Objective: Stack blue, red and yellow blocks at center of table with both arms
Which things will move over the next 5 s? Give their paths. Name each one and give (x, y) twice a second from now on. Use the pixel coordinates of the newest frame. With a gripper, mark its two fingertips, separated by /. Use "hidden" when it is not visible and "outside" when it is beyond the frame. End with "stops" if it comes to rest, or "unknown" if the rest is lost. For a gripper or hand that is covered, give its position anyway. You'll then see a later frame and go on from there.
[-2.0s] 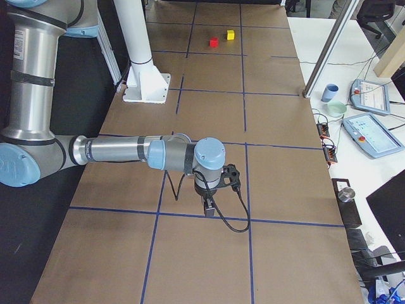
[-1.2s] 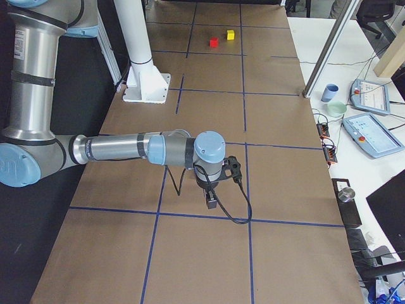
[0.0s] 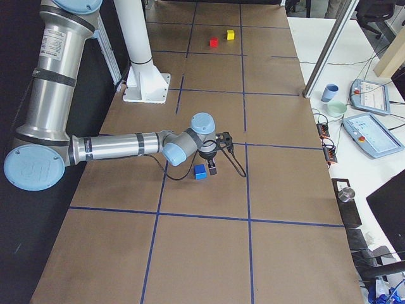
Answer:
blue block: (200, 172) (200, 172) (201, 172) (209, 158) (218, 127) (225, 91) (224, 90) stops
robot's left gripper: outside/(220, 3) outside/(220, 3) outside/(220, 3) outside/(220, 3) outside/(220, 3) outside/(220, 3) outside/(220, 3) outside/(220, 3) outside/(221, 3) outside/(227, 4) (233, 9)/(230, 13)
robot's right gripper: (204, 157)/(209, 174) (199, 162)/(203, 178) (198, 166)/(202, 181) (205, 158)/(207, 167) (219, 118)/(219, 126) (225, 89)/(224, 94) (224, 82)/(223, 87) (223, 83)/(222, 90) (230, 76)/(229, 86) (245, 82)/(245, 93) (256, 108)/(260, 122)

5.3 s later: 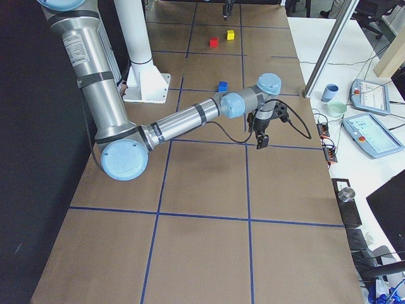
red block: (214, 42) (214, 42) (214, 42) (214, 42) (214, 42) (214, 42) (215, 44) (219, 49) (221, 58) (220, 76) (220, 78)
robot's left gripper: (228, 20)/(224, 24) (220, 30)/(217, 35) (216, 34)/(213, 40) (216, 37)/(213, 43) (216, 40)/(213, 46) (215, 43)/(213, 47) (216, 44)/(214, 47) (222, 48)/(220, 52) (221, 59)/(220, 63) (222, 74)/(221, 79) (221, 80)/(220, 85)
robot's right gripper: (250, 134)/(258, 149) (225, 176)/(236, 195) (215, 187)/(226, 206) (215, 187)/(225, 207) (215, 187)/(225, 207) (215, 187)/(225, 207) (215, 187)/(225, 207) (212, 190)/(221, 210) (206, 196)/(212, 218) stops

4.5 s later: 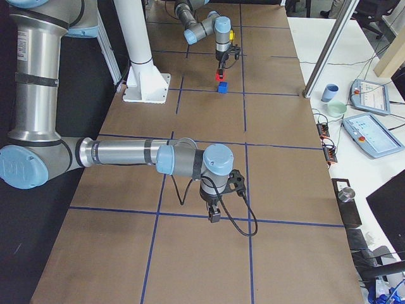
robot's left gripper: (222, 74)/(221, 79) (221, 80)/(220, 85) (222, 80)/(221, 86) (223, 80)/(222, 85) (225, 79)/(223, 84) (225, 79)/(223, 85) (226, 77)/(224, 85) (234, 60)/(231, 66) (240, 34)/(236, 40) (231, 22)/(230, 28) (227, 25)/(229, 30)

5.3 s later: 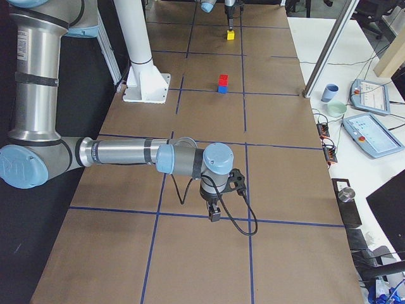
yellow block: (230, 35) (230, 35) (231, 35) (233, 35) (234, 39) (230, 52) (227, 64) (225, 73) stops
robot's left gripper: (227, 29)/(229, 34) (226, 32)/(228, 39) (227, 37)/(228, 42) (230, 39)/(230, 42) (237, 45)/(237, 49) (232, 59)/(230, 63) (224, 70)/(223, 76) (223, 75)/(223, 80) (224, 75)/(223, 80) (224, 74)/(223, 82) (228, 69)/(227, 77)

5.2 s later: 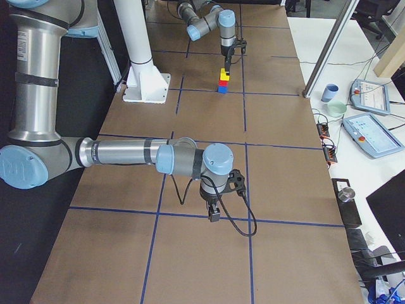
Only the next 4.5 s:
robot's left gripper: (230, 64)/(229, 73) (237, 40)/(233, 47) (239, 11)/(235, 18) outside/(225, 4) outside/(218, 5) stops

